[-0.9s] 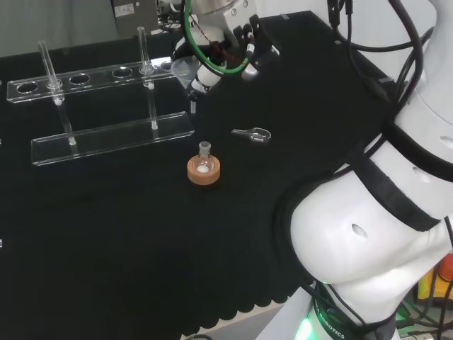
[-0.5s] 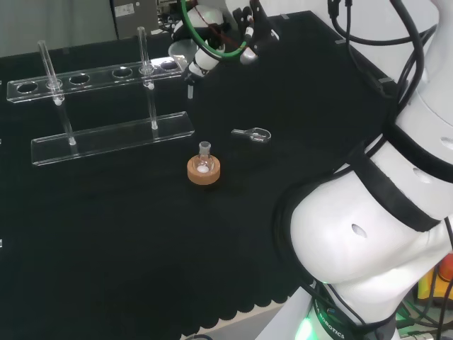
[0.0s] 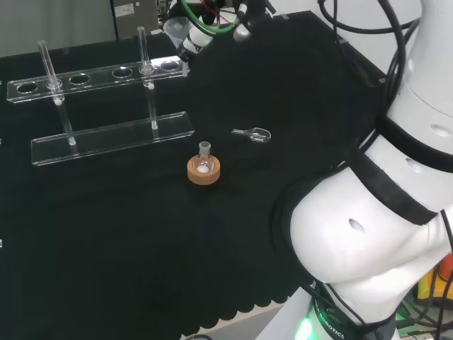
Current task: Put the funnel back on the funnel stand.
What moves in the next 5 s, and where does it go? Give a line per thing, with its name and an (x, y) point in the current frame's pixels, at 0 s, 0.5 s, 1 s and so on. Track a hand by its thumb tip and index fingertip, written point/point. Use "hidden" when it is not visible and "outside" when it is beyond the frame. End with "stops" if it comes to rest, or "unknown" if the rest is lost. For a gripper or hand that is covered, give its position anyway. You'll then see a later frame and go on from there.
translucent plastic funnel: (180, 39) (173, 20) (166, 16) (166, 21) (167, 26) (168, 32) (167, 36) (167, 41) (167, 47) (166, 59) (166, 59)
five-fingered robot hand: (183, 57)/(174, 32) (176, 38)/(166, 16) (169, 34)/(160, 11) (170, 38)/(160, 15) (171, 41)/(162, 19) (171, 47)/(162, 24) (171, 50)/(161, 27) (171, 55)/(159, 30) (171, 59)/(156, 31) (168, 61)/(153, 27) (168, 57)/(153, 20)

